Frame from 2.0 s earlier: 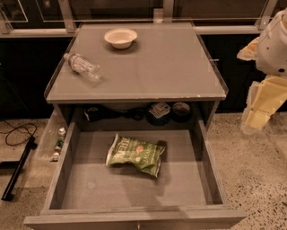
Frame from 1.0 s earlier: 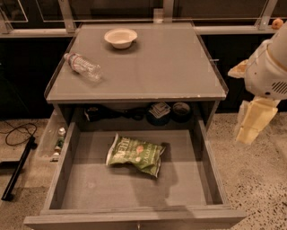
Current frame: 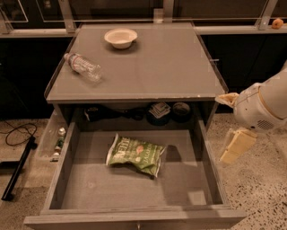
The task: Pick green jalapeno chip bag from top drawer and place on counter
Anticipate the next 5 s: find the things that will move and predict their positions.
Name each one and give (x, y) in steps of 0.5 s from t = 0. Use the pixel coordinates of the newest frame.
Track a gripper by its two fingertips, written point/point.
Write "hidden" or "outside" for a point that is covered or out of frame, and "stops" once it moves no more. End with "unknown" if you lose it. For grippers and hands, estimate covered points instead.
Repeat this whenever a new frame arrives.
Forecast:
robot gripper: (216, 99)/(222, 164) (208, 101)/(212, 164) (189, 107)/(183, 164) (176, 110)/(165, 162) (167, 116)/(156, 166) (161, 122)/(151, 173) (154, 128)/(146, 180) (149, 134)/(140, 185) (145, 134)/(135, 183) (143, 136)/(131, 181) (144, 138)/(131, 179)

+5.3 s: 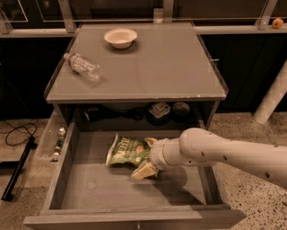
green jalapeno chip bag: (135, 155) (135, 155) (134, 155) (135, 153) (141, 146) (152, 130) (159, 115) (165, 100) (161, 111) (159, 112) (155, 102)
robot gripper: (144, 140)/(131, 177) (143, 142)/(133, 171) (141, 145)/(134, 165) (141, 146)/(137, 160) (147, 138)/(143, 154) (159, 122)/(155, 138) (167, 107)/(163, 123) (173, 91)/(169, 108) (167, 104)/(165, 120) (166, 103)/(162, 120) (164, 91)/(159, 107)

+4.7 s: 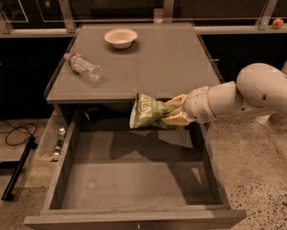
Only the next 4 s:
green jalapeno chip bag: (158, 113) (155, 94) (159, 71) (163, 56) (165, 52) (164, 55) (162, 57) (161, 60) (161, 62)
robot gripper: (165, 103)/(161, 119) (163, 82)/(159, 99) (167, 59)/(162, 77) (172, 44)/(166, 61) (174, 43)/(168, 57) (173, 47)/(167, 61) (172, 49)/(166, 62) (174, 45)/(165, 68) (181, 34)/(164, 80)

